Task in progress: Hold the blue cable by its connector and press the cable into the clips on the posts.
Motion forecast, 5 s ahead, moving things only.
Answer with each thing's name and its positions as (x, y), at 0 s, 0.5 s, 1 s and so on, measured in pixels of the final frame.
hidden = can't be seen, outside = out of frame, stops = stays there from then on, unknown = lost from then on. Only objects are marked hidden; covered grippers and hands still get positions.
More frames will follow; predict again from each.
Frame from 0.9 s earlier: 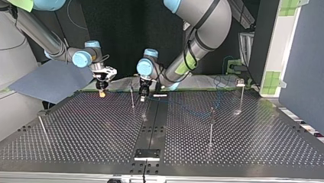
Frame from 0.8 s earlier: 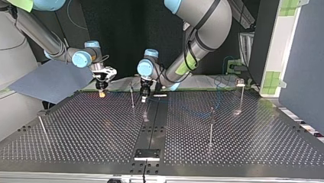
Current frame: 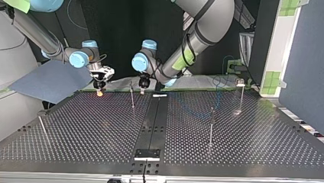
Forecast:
robot's left gripper: (144, 91) (138, 75) (136, 73) (134, 76) (136, 74) (136, 74) (137, 74) (141, 72) (146, 70) (154, 66) (161, 58)

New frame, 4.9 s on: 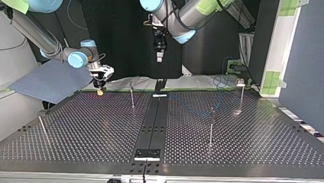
robot's left gripper: (160, 59) (167, 52) (177, 48) (191, 48) (198, 46) (206, 47) stops
robot's right gripper: (102, 90) (102, 90) (103, 90) (102, 91) (94, 97) (87, 105) stops

